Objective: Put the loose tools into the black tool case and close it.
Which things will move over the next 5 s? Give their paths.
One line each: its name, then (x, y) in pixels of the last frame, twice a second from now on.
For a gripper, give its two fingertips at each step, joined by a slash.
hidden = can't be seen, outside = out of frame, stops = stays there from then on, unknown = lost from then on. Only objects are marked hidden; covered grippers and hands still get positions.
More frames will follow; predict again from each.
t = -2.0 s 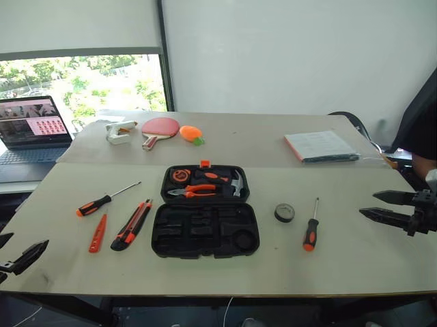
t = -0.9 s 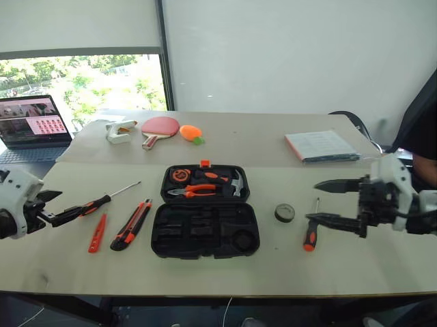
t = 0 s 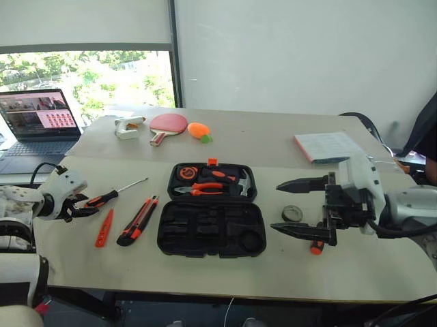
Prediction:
black and orange screwdriver: (111, 195) (128, 165) (174, 153) (203, 203) (204, 208) (205, 208) (206, 208) (206, 208) (206, 209) (204, 210) (202, 210)
left gripper: (89, 198)/(99, 210) (110, 169)/(117, 180) (156, 155)/(160, 165) (187, 200)/(183, 209) (186, 203)/(183, 213) (192, 190)/(191, 207) (200, 192)/(202, 205) (202, 204)/(200, 207) (207, 205)/(205, 209) (218, 188)/(215, 204) (229, 172)/(225, 198)
right gripper: (276, 188)/(270, 225) (281, 190)/(273, 226) (285, 196)/(277, 228) (288, 197)/(277, 230) (290, 196)/(277, 228) (290, 196)/(277, 228) (287, 197)/(275, 228) (287, 197)/(274, 227) (295, 201)/(280, 229) (337, 221)/(313, 238) (378, 241)/(347, 247)

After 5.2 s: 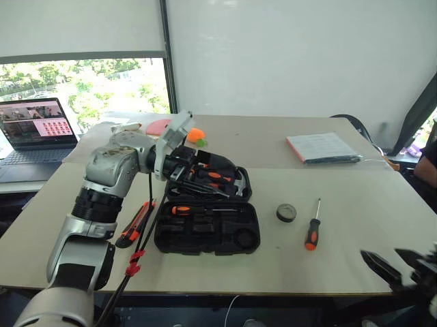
black and orange screwdriver: (313, 228) (318, 227) (320, 225) (309, 214) (247, 196) (226, 218) (224, 216) stops
orange voltage tester pen: hidden hidden (109, 228) (104, 230) (100, 232) (106, 227) (105, 227) (104, 228) stops
left gripper: (233, 166)/(229, 196) (233, 166)/(229, 197) (232, 166)/(227, 198) (214, 170)/(209, 201) (178, 180)/(174, 210) (164, 188)/(161, 218) (166, 185)/(165, 216) (169, 183)/(169, 214) (171, 183)/(170, 213) (171, 183)/(171, 214) (168, 187)/(170, 216)
right gripper: (395, 249)/(361, 251) (352, 237)/(331, 237) (326, 234)/(318, 235) (316, 218)/(308, 223) (258, 193)/(254, 204) (237, 212)/(236, 224) (238, 210)/(237, 224) (235, 207)/(234, 219) (228, 208)/(227, 213) (223, 213)/(222, 216) (223, 211)/(220, 215)

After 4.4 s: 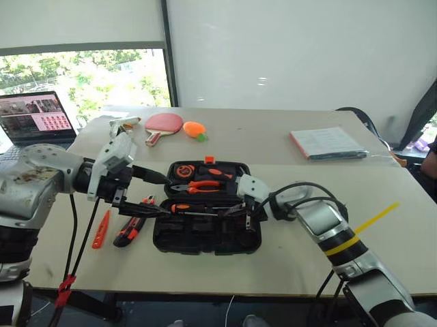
orange voltage tester pen: (102, 229) (102, 229) (102, 229) (104, 228) (102, 228) (101, 228) (105, 227) (111, 221) (134, 202) (188, 201) (194, 215)
orange and black utility knife: (134, 223) (134, 223) (135, 223) (136, 222) (135, 222) (134, 222) (137, 221) (141, 219) stops
left gripper: (171, 183)/(171, 213) (169, 186)/(170, 215) (150, 196)/(156, 221) (65, 230)/(88, 244) (56, 225)/(83, 233) (99, 206)/(116, 219) (107, 209)/(116, 221) (112, 216)/(116, 222) (134, 199)/(136, 205) (183, 196)/(183, 206) (190, 209)/(188, 218)
right gripper: (223, 213)/(223, 216) (223, 211)/(221, 216) (224, 206)/(222, 216) (231, 191)/(235, 221) (231, 189)/(235, 228) (231, 192)/(230, 233) (236, 191)/(231, 230) (241, 191)/(234, 229) (261, 203)/(252, 238) (268, 211)/(256, 245) (268, 214)/(255, 248)

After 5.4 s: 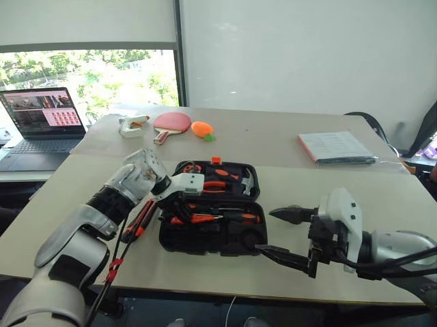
left gripper: (191, 213)/(189, 222) (187, 212)/(183, 224) (189, 207)/(186, 221) (190, 209)/(188, 212) (191, 211)/(189, 215) (191, 212)/(189, 215) (188, 213)/(186, 216) (180, 209)/(179, 215) (135, 199)/(141, 215) (106, 213)/(121, 229) (143, 214)/(150, 222)
right gripper: (269, 213)/(255, 246) (267, 212)/(253, 245) (266, 210)/(252, 243) (266, 209)/(252, 241) (265, 208)/(251, 240) (265, 208)/(250, 240) (263, 208)/(249, 240) (262, 205)/(248, 236) (261, 196)/(249, 227) (251, 196)/(243, 229) (251, 198)/(241, 232)

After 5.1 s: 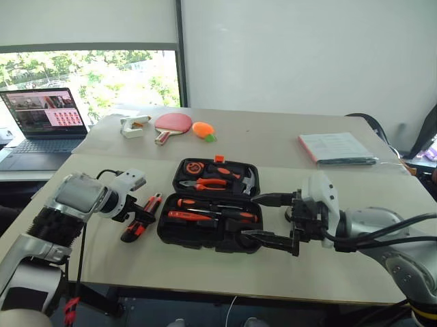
orange and black utility knife: (141, 219) (160, 219) (183, 220) (193, 228) (196, 232) stops
left gripper: (151, 215)/(156, 221) (166, 215)/(168, 223) (183, 214)/(183, 226) (191, 221)/(189, 234) (192, 225)/(191, 238) (200, 207)/(195, 236) (201, 225)/(199, 230) (203, 230)/(201, 233) (203, 208)/(202, 217) (203, 180)/(202, 198) (203, 153)/(203, 178)
right gripper: (251, 199)/(241, 232) (252, 202)/(242, 235) (254, 206)/(244, 238) (255, 207)/(245, 240) (255, 208)/(243, 240) (255, 208)/(243, 240) (255, 208)/(243, 240) (255, 208)/(243, 240) (283, 211)/(268, 239) (318, 214)/(300, 238) (352, 217)/(331, 236)

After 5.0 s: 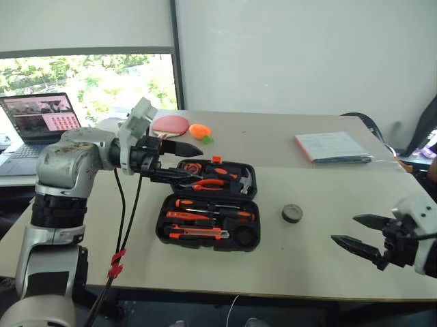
black and orange screwdriver: (205, 204) (206, 204) (206, 204) (206, 204) (207, 204) (207, 204) (206, 204) (207, 204) (207, 213) (207, 225) (208, 231)
black and orange screwdriver: (223, 214) (223, 214) (223, 214) (225, 214) (225, 214) (225, 214) (224, 214) (224, 214) (227, 222) (229, 235) (230, 241)
orange voltage tester pen: (189, 216) (190, 216) (190, 216) (191, 216) (192, 216) (191, 216) (190, 216) (191, 216) (192, 226) (191, 241) (191, 247)
orange and black utility knife: (195, 233) (195, 233) (195, 233) (196, 233) (197, 233) (197, 233) (196, 233) (197, 233) (198, 244) (199, 261) (199, 268)
black tape roll: (292, 213) (294, 214) (293, 215) (266, 210) (250, 232) (248, 235) (246, 236) (246, 236) (251, 246) (256, 261) (257, 268)
black tool case: (210, 205) (211, 205) (211, 205) (212, 205) (213, 205) (213, 205) (212, 205) (212, 205) (214, 214) (215, 226) (215, 232)
left gripper: (203, 153)/(203, 178) (204, 168)/(202, 198) (203, 166)/(202, 196) (205, 166)/(204, 196) (204, 166)/(203, 196) (203, 166)/(202, 196) (184, 179)/(186, 200) (167, 199)/(168, 207) (163, 218)/(162, 222) (160, 233)/(160, 239) (155, 232)/(158, 245)
right gripper: (352, 217)/(331, 236) (306, 200)/(292, 219) (287, 214)/(282, 221) (261, 213)/(257, 219) (245, 235)/(240, 242) (243, 227)/(240, 250) (263, 216)/(259, 235) (274, 216)/(271, 221) (270, 225)/(269, 228) (271, 234)/(270, 240) (280, 238)/(275, 249)

